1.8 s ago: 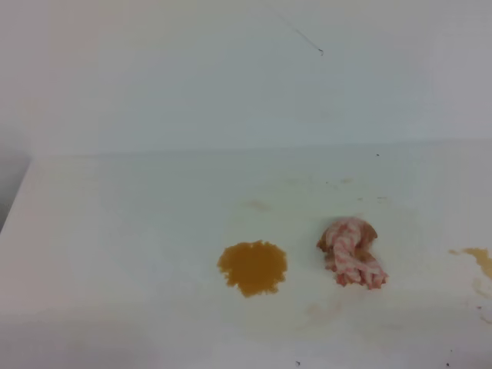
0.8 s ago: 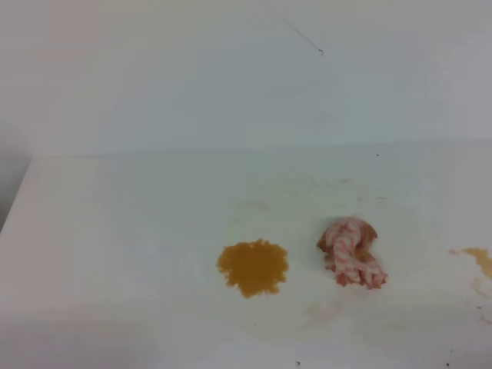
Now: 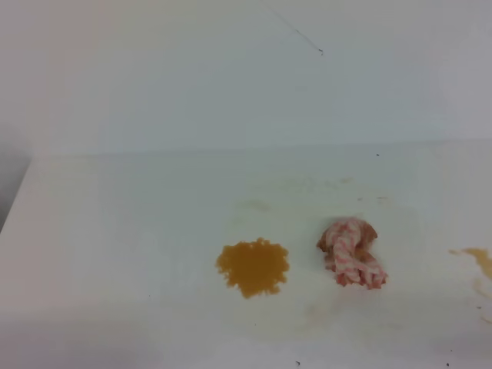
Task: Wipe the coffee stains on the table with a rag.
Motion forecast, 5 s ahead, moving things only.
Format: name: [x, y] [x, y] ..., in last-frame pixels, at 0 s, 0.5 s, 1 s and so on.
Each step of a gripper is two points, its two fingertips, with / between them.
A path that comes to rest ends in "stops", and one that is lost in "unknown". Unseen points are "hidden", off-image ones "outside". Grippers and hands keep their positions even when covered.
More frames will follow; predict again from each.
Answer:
pink and white striped rag: [352, 253] [352, 253] [352, 253] [352, 253] [352, 253] [352, 253] [352, 253] [352, 254] [351, 256] [329, 258] [288, 262]
black robot gripper: outside outside outside outside outside outside [366, 208]/[375, 225] [323, 221]/[337, 241] [319, 235]/[337, 248] [302, 243]/[319, 252] [273, 248]/[291, 257]

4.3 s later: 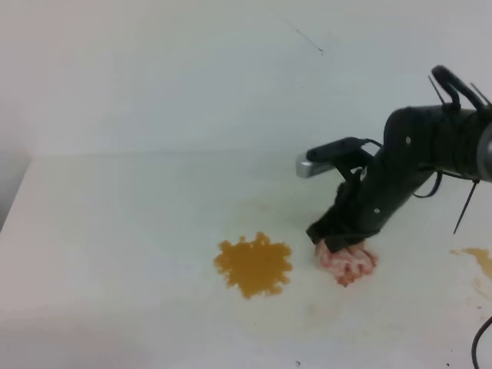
pink and white striped rag: [346, 256] [305, 261] [263, 265] [242, 255] [242, 227] [242, 233] [242, 278] [302, 254] [293, 236] [245, 252] [234, 249]
black robot gripper: [313, 241]/[331, 250] [285, 246]/[302, 255] [256, 252]/[274, 260] [242, 241]/[257, 249] [242, 211]/[252, 221] [245, 214]/[254, 227] [252, 255]/[266, 272] [315, 231]/[329, 249] [293, 206]/[304, 225] [226, 232]/[239, 245] [218, 227]/[233, 235]

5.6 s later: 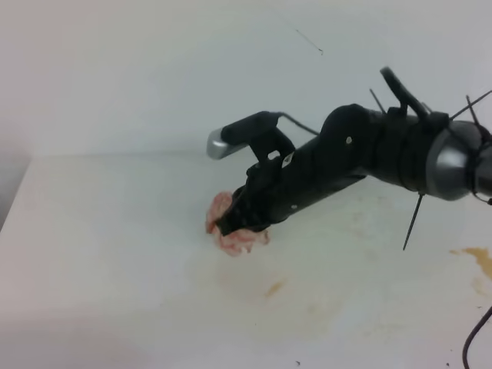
pink and white striped rag: [236, 224] [284, 219] [332, 214] [367, 225] [394, 248] [405, 257] stops
black robot gripper: [218, 223]/[224, 234] [272, 212]/[281, 223] [326, 201]/[337, 213] [361, 210]/[370, 222] [382, 234]/[387, 245] [390, 242]/[393, 254] [377, 168]/[405, 186] [430, 103]/[447, 122] [421, 116]/[431, 134] outside outside

